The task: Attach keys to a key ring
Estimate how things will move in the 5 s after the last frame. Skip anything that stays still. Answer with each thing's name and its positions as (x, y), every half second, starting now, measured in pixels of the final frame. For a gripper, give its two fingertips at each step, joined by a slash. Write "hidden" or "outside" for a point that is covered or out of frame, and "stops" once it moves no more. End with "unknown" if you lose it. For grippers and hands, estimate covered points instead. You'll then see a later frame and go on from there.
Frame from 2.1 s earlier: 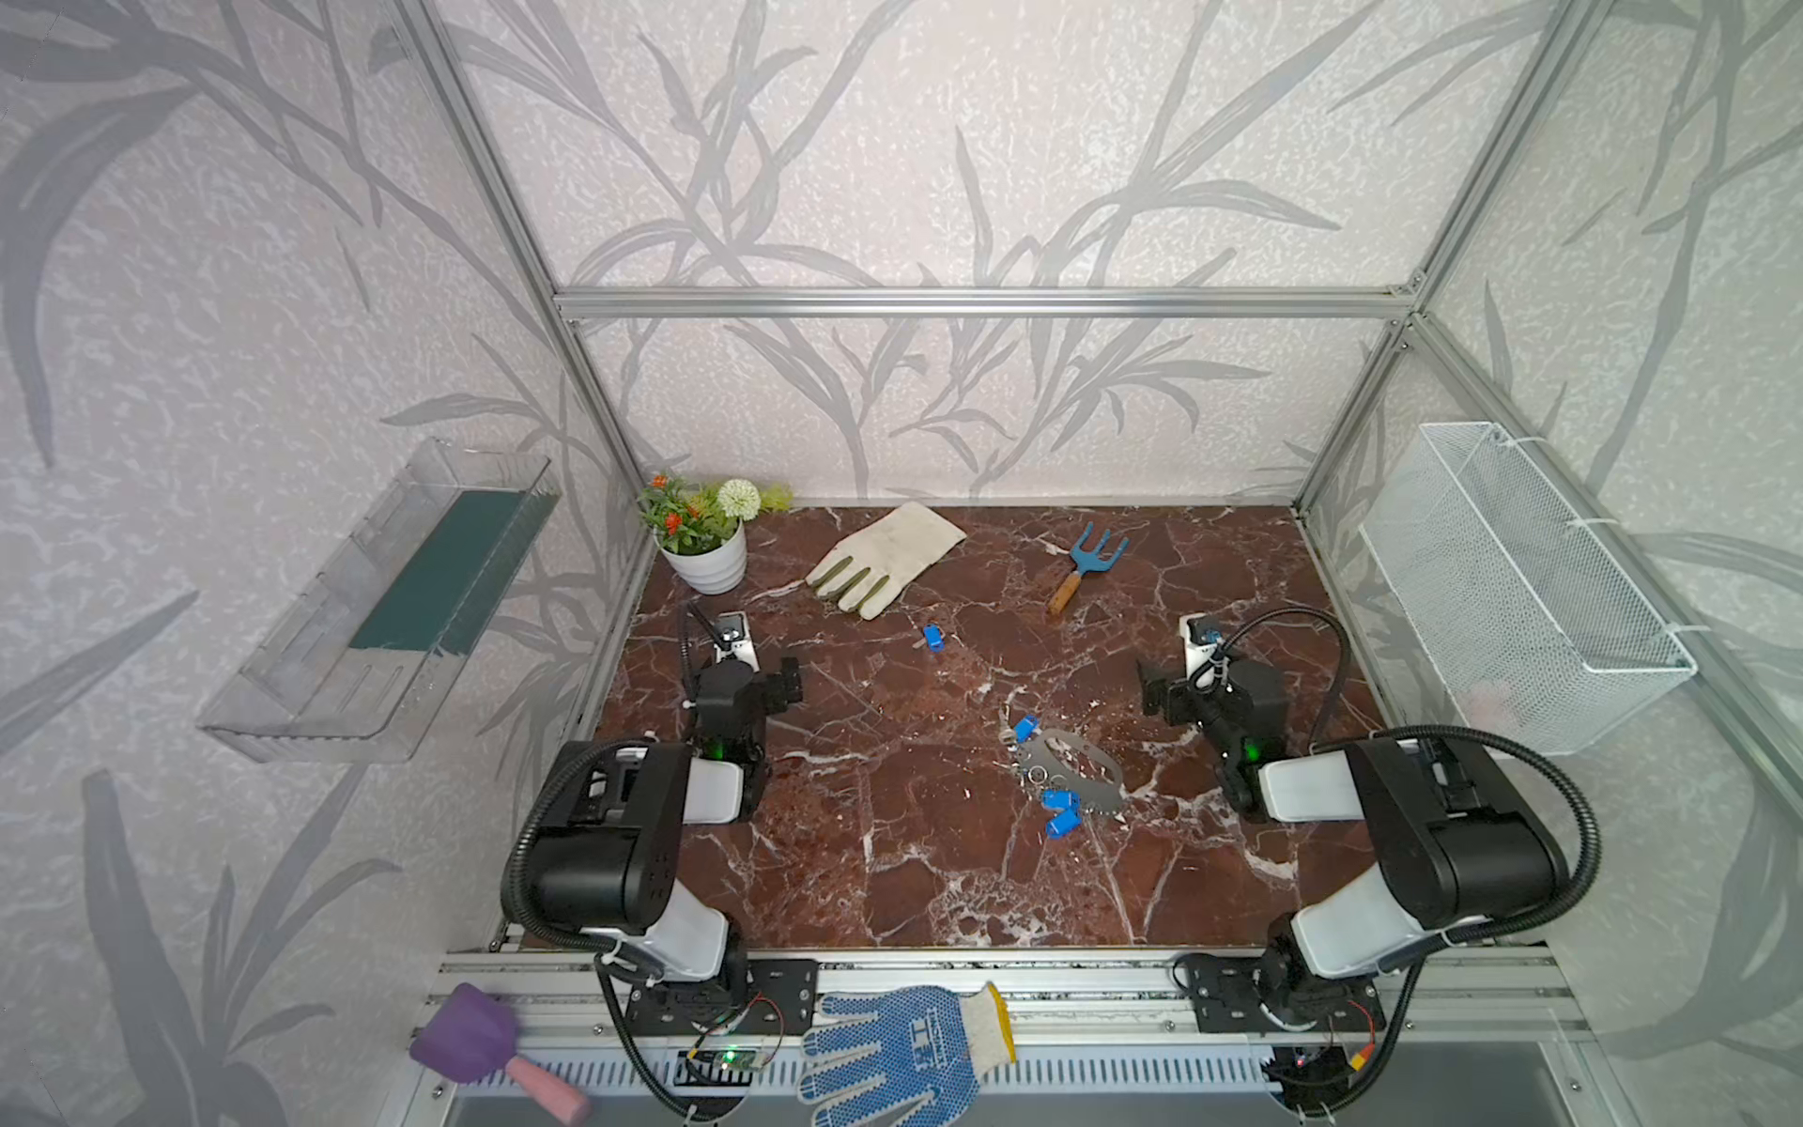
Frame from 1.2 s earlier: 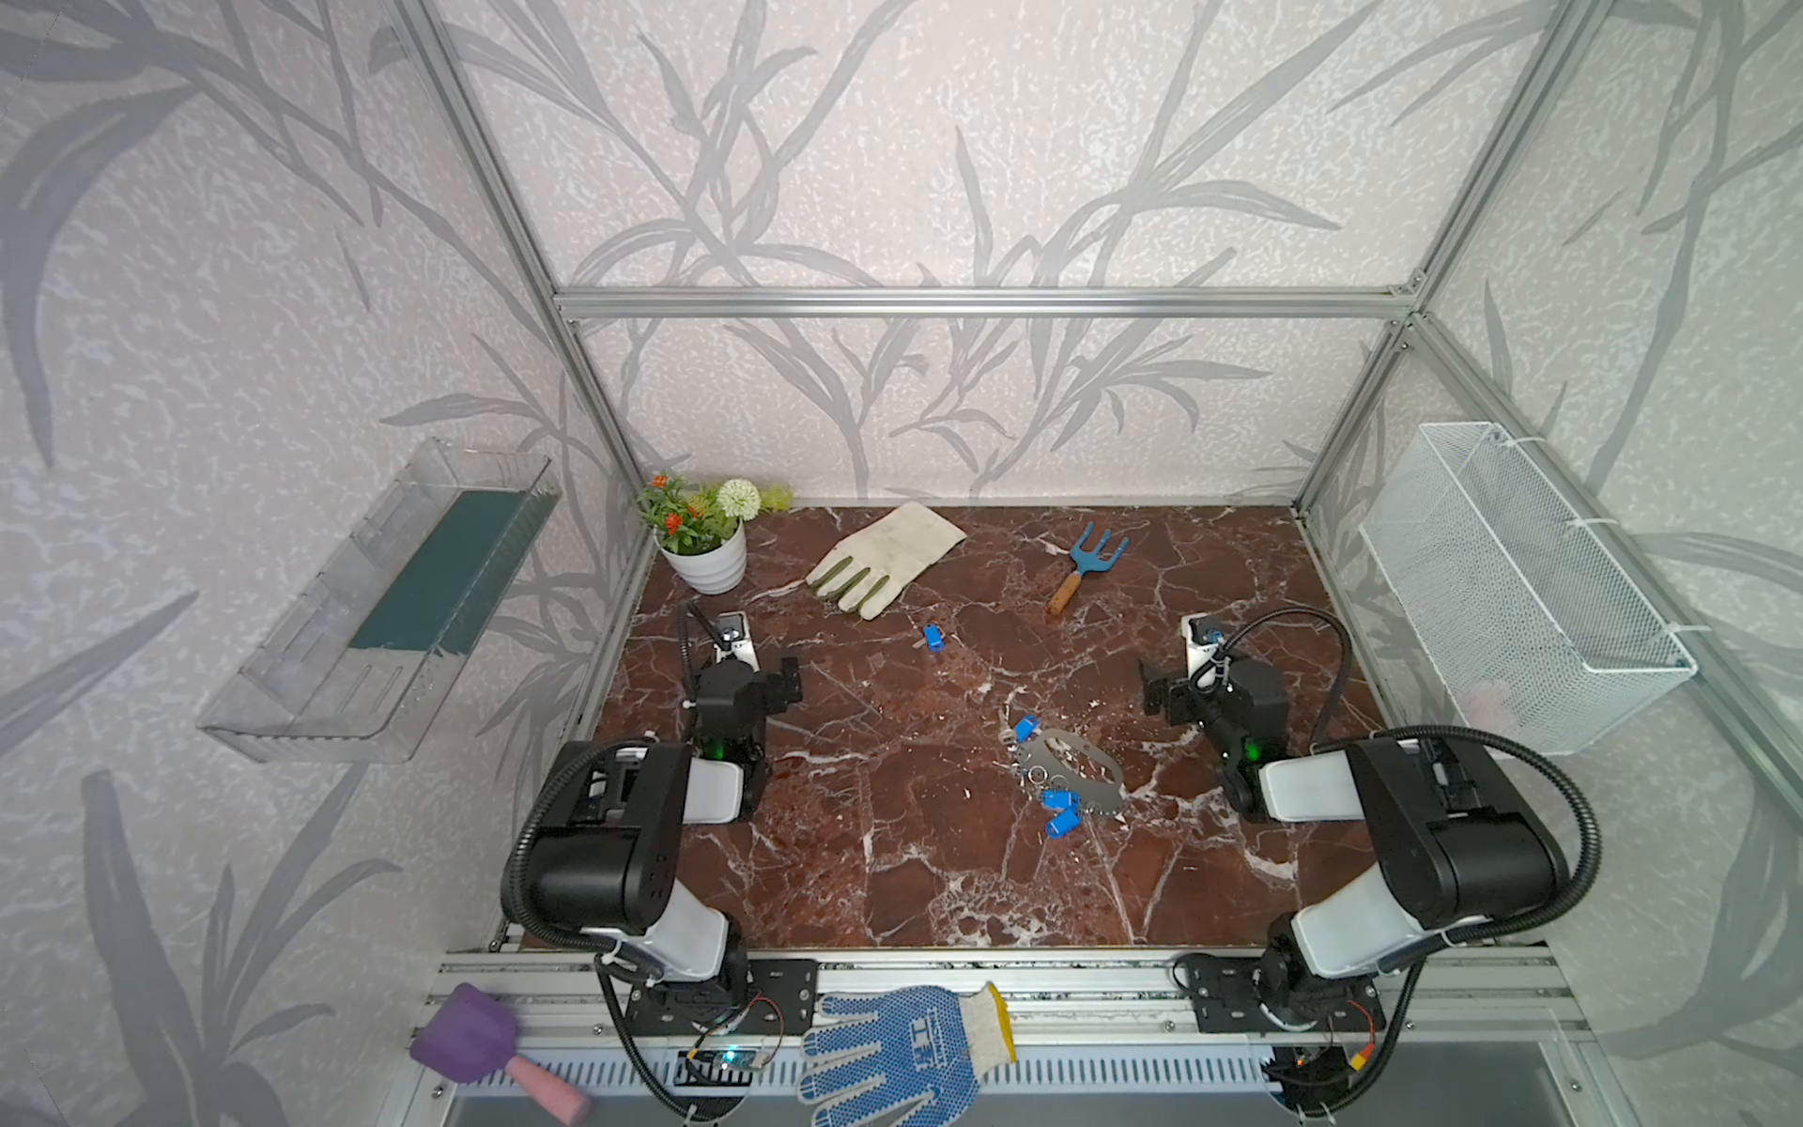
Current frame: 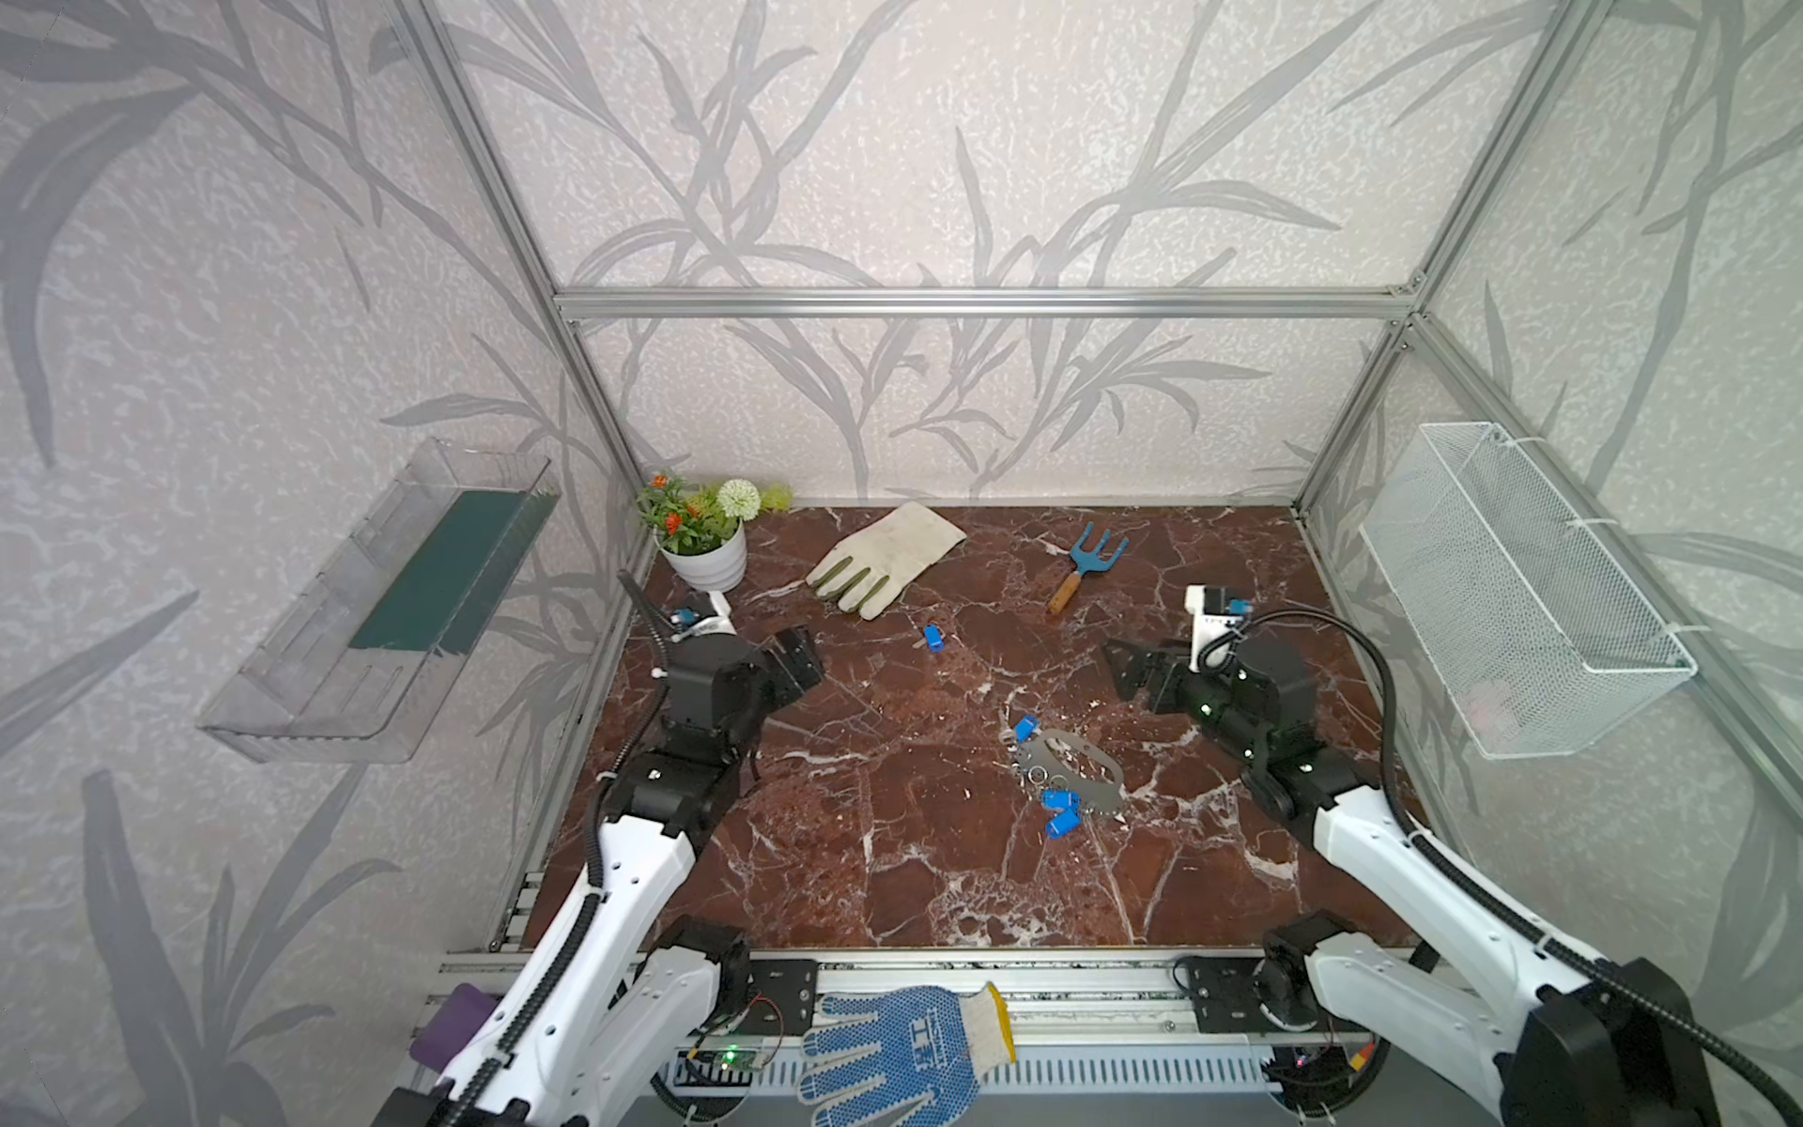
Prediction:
metal key ring holder with blue keys: (1065, 775) (1065, 775) (1060, 773) (1055, 771) (1051, 769) (1049, 769) (1050, 759) (1041, 728) (1034, 681) stops
left gripper: (808, 631)/(823, 673) (913, 724)/(913, 772) (935, 735)/(933, 782) (956, 744)/(953, 790) (975, 752)/(969, 797) (975, 752)/(969, 797) (971, 740)/(965, 789) (978, 691)/(972, 739) (984, 622)/(973, 666) (1012, 619)/(1002, 636) (1021, 612)/(1014, 628)
right gripper: (1104, 642)/(1116, 687) (1071, 758)/(1090, 800) (1070, 771)/(1083, 811) (1067, 782)/(1075, 819) (1066, 792)/(1069, 826) (1076, 796)/(1081, 826) (1081, 781)/(1085, 801) (1073, 717)/(1075, 727) (1065, 628)/(1068, 637) (1049, 612)/(1052, 621) (1036, 617)/(1039, 626)

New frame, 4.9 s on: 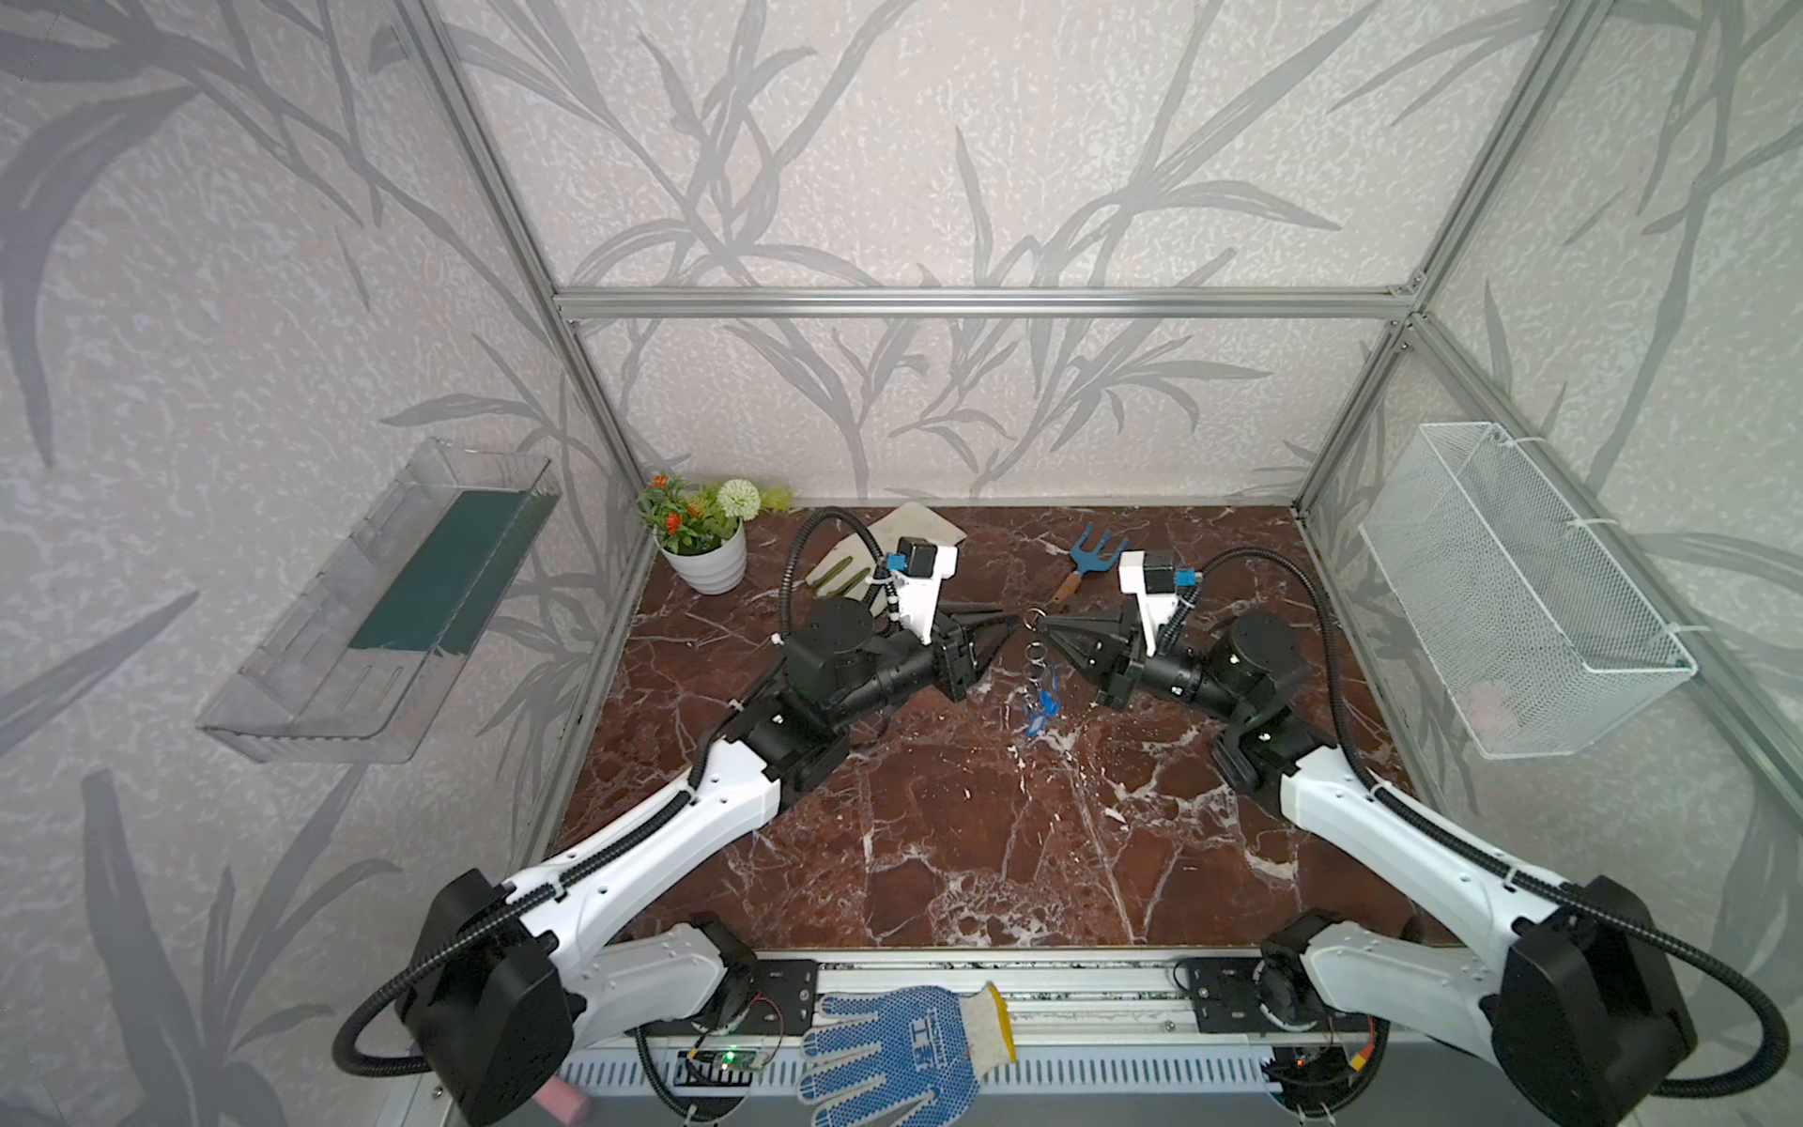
metal key ring holder with blue keys: (1037, 679) (1023, 685) (1020, 685) (1002, 680) (1010, 700) (1023, 713) (1023, 716) (1020, 716) (1023, 707) stops
left gripper: (1020, 611)/(1011, 628) (1031, 617)/(1028, 623) (1025, 614)/(1023, 620) (989, 622)/(986, 627) (990, 632)/(987, 638) (1009, 651)/(1006, 657) (1017, 659)/(1014, 665) (1017, 656)/(1014, 665) (1009, 648)/(1000, 665) (1017, 624)/(1005, 645) (1029, 629)/(1015, 645)
right gripper: (1037, 617)/(1040, 625) (1034, 620)/(1037, 628) (1045, 620)/(1048, 640) (1076, 623)/(1073, 645) (1063, 637)/(1057, 659) (1033, 643)/(1031, 662) (1025, 651)/(1025, 662) (1023, 654)/(1025, 662) (1034, 642)/(1037, 651) stops

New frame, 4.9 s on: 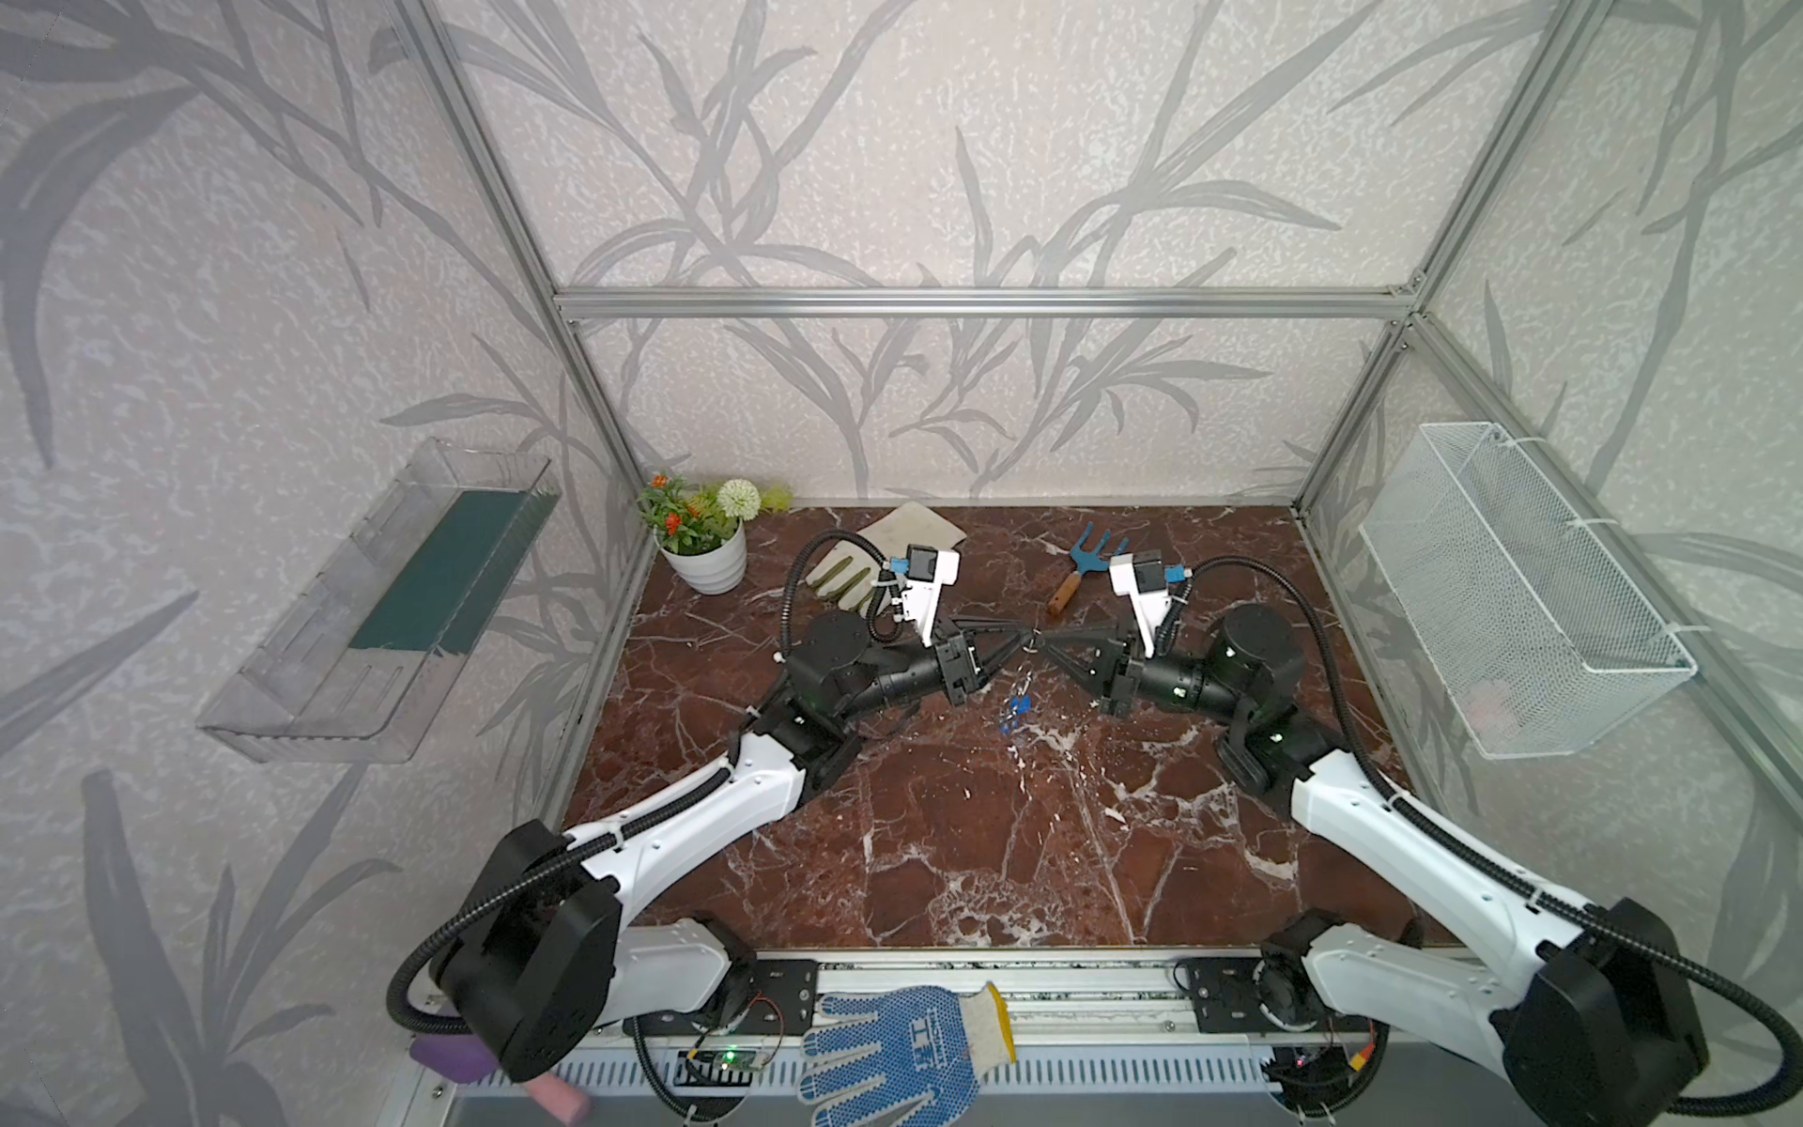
metal key ring holder with blue keys: (1020, 696) (1028, 698) (1034, 699) (1037, 699) (1029, 711) (1010, 715) (990, 720) (916, 703) (887, 701) stops
left gripper: (1028, 628)/(1014, 645) (1031, 630)/(1021, 644) (1034, 631)/(1026, 642) (1034, 631)/(1028, 642) (1025, 640)/(1022, 649) (1002, 654)/(999, 662) (975, 656)/(972, 663) (904, 638)/(901, 646) (865, 641)/(862, 649) stops
right gripper: (1034, 634)/(1037, 645) (1035, 634)/(1038, 645) (1037, 634)/(1040, 645) (1040, 634)/(1042, 645) (1044, 635)/(1048, 653) (1059, 629)/(1060, 651) (1053, 637)/(1049, 655) (983, 633)/(987, 650) (942, 624)/(949, 644) (934, 623)/(940, 641) (933, 623)/(936, 634)

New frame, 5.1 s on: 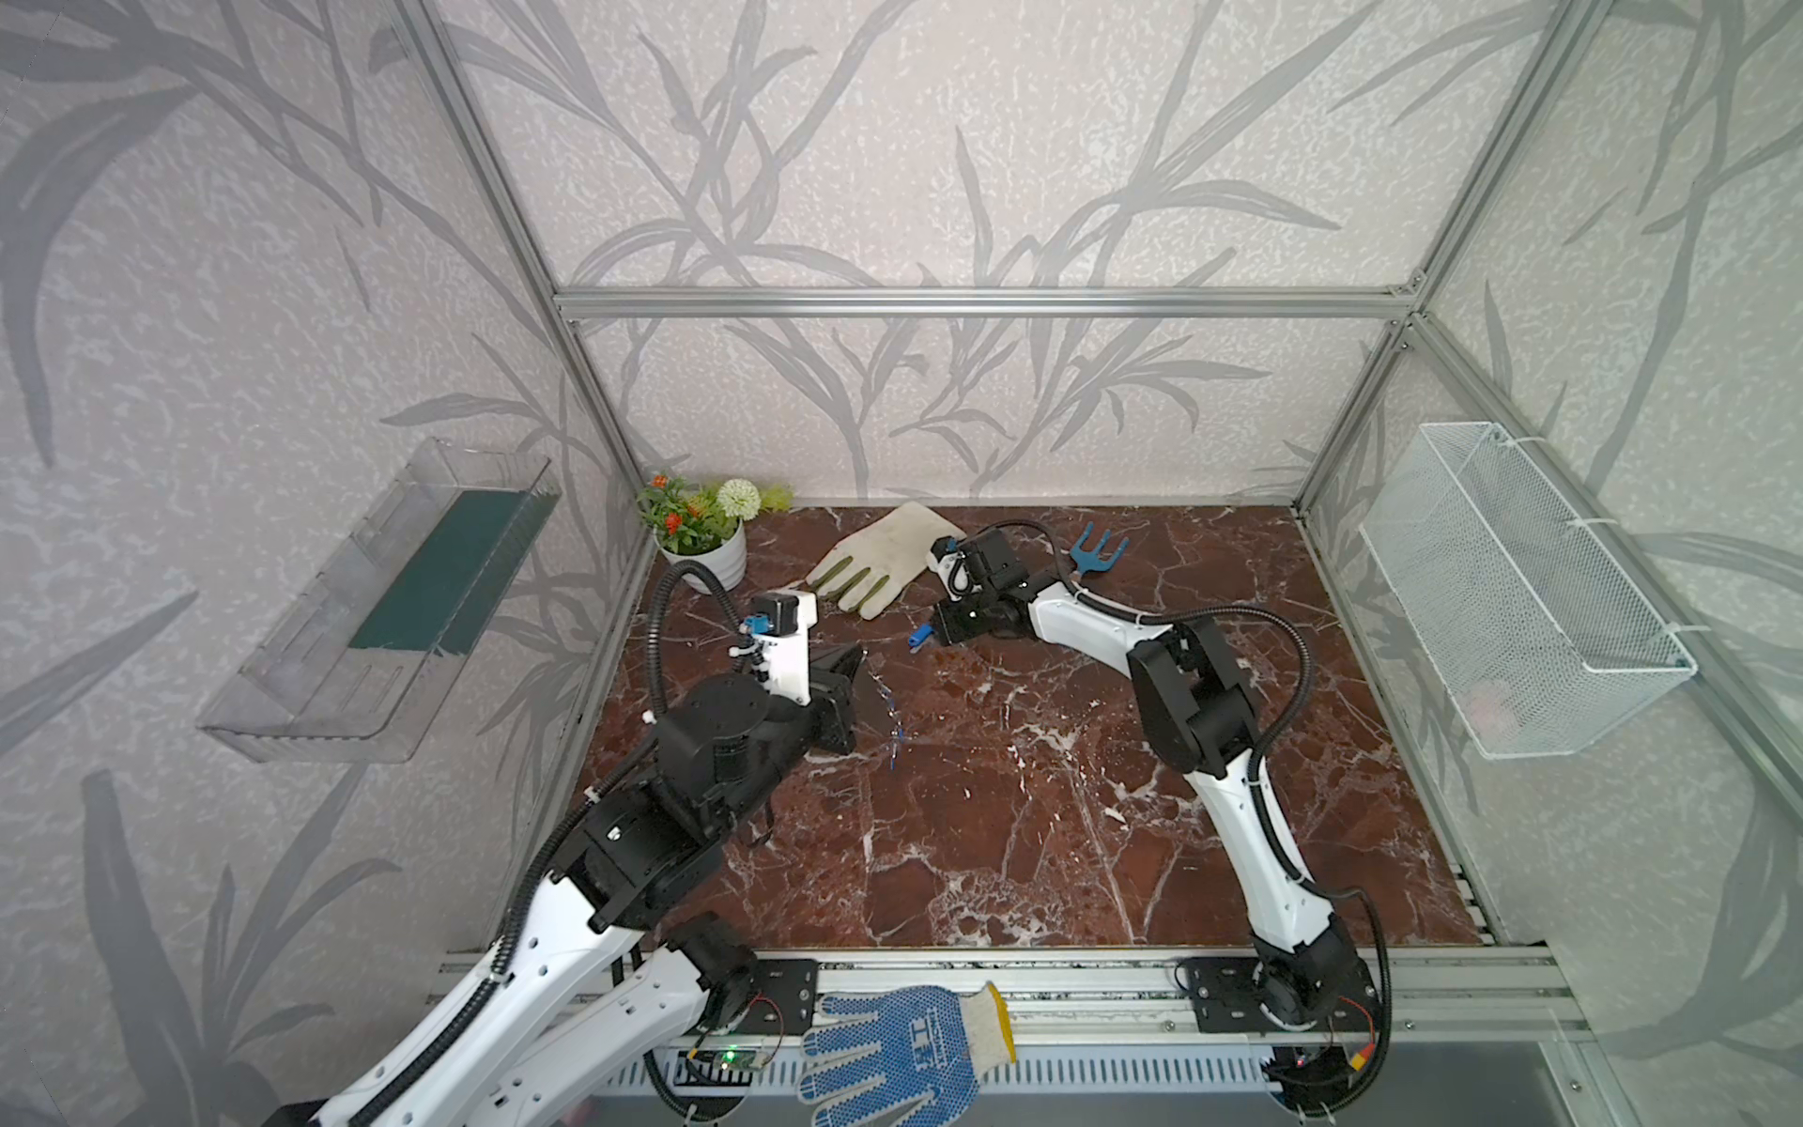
metal key ring holder with blue keys: (887, 704) (887, 704) (921, 702) (993, 719) (969, 738) stops
blue-headed key: (921, 634) (938, 645) (1025, 679) hidden hidden (1079, 758) (1065, 752) stops
left gripper: (865, 645)/(862, 654) (868, 645)/(865, 654) (907, 645)/(904, 654) (980, 671)/(977, 679) (964, 687)/(961, 696) stops
right gripper: (933, 623)/(935, 631) (952, 642)/(955, 651) (1025, 671)/(1031, 679) (1087, 722)/(1089, 731) (1096, 741)/(1099, 749) (1082, 755)/(1087, 764) (1065, 747)/(1073, 766) (1073, 743)/(1081, 766) (1067, 751)/(1075, 773) (1054, 747)/(1066, 762) (1051, 748)/(1068, 756)

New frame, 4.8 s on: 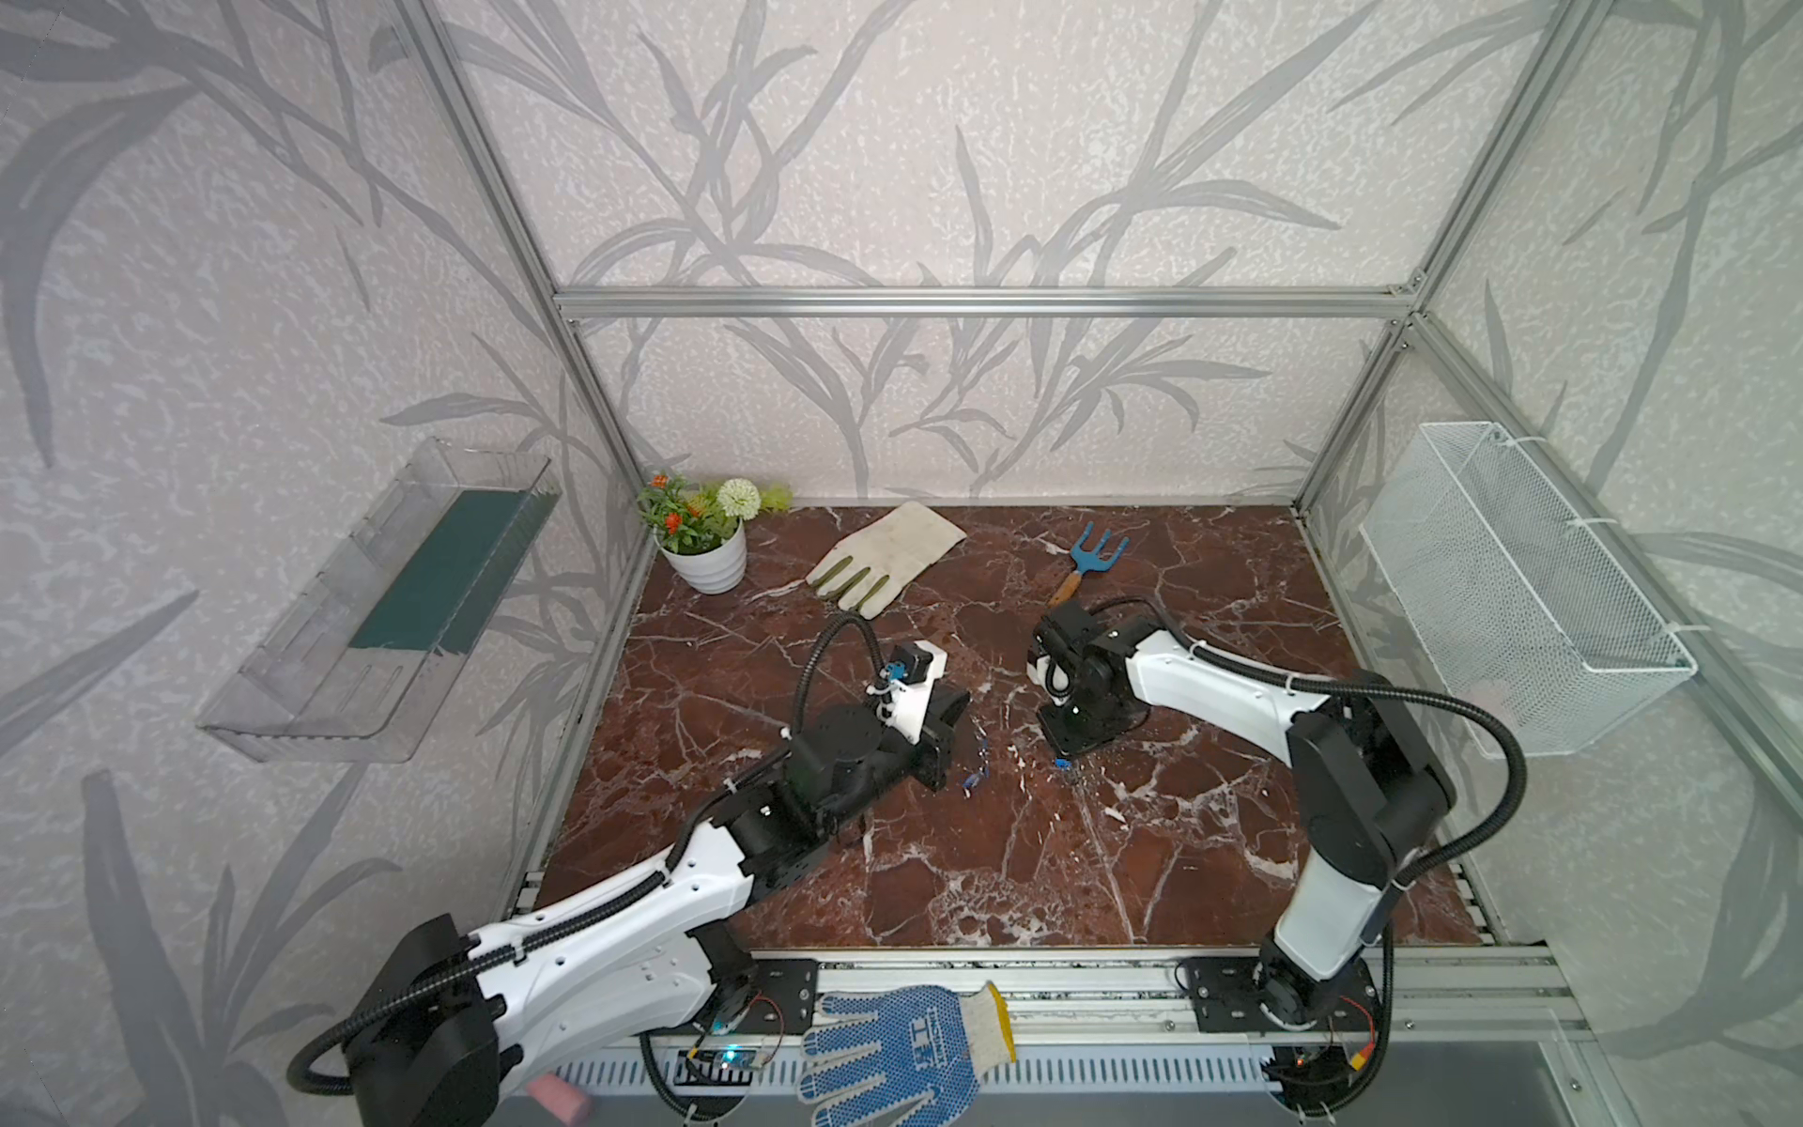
blue-headed key: (1062, 761) hidden hidden hidden hidden (1093, 811) hidden (1073, 789) (1076, 784) (1083, 790) (1085, 798)
right gripper: (1051, 747)/(1068, 755) (1051, 750)/(1068, 757) (1051, 753)/(1068, 759) (1054, 755)/(1070, 761) (1071, 757)/(1083, 764) (1089, 775)/(1104, 783) (1096, 792)/(1111, 801) (1080, 783)/(1094, 789) stops

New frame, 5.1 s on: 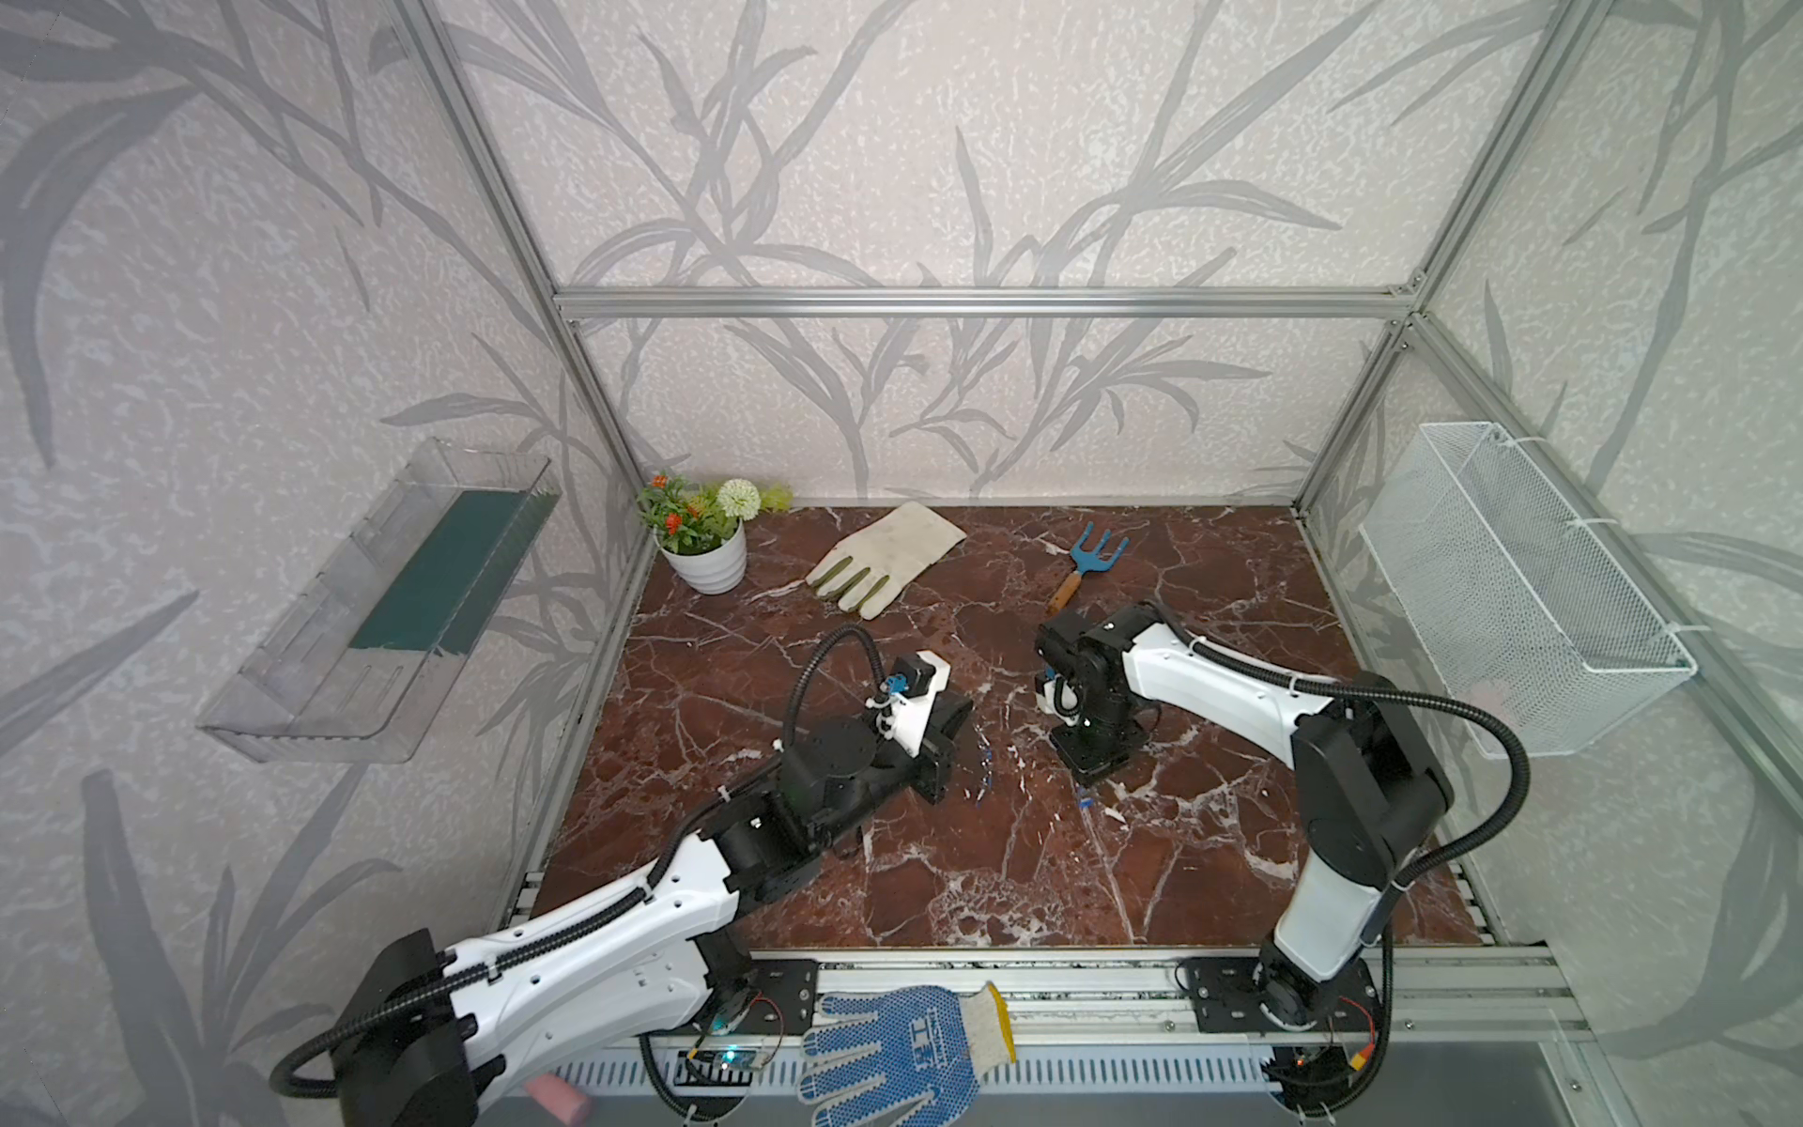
metal key ring holder with blue keys: (983, 749) (983, 749) (983, 749) (975, 744) (965, 752) (955, 761) (953, 767) stops
blue-headed key: (1085, 800) (1076, 786) (1068, 780) (1054, 769) stops
left gripper: (975, 702)/(972, 710) (975, 702)/(972, 710) (972, 699)/(969, 707) (964, 693)/(961, 702) (952, 702)/(949, 710) (941, 710)/(938, 718) (941, 716)/(938, 724) stops
right gripper: (1079, 780)/(1093, 783) (1062, 764)/(1076, 766) (1045, 758)/(1062, 761) (1037, 758)/(1054, 764) (1037, 749)/(1054, 759) (1037, 741)/(1054, 755) (1032, 740)/(1049, 749) (1027, 739)/(1044, 743) (1025, 737)/(1042, 740) (1029, 742)/(1046, 746) (1032, 754)/(1049, 759)

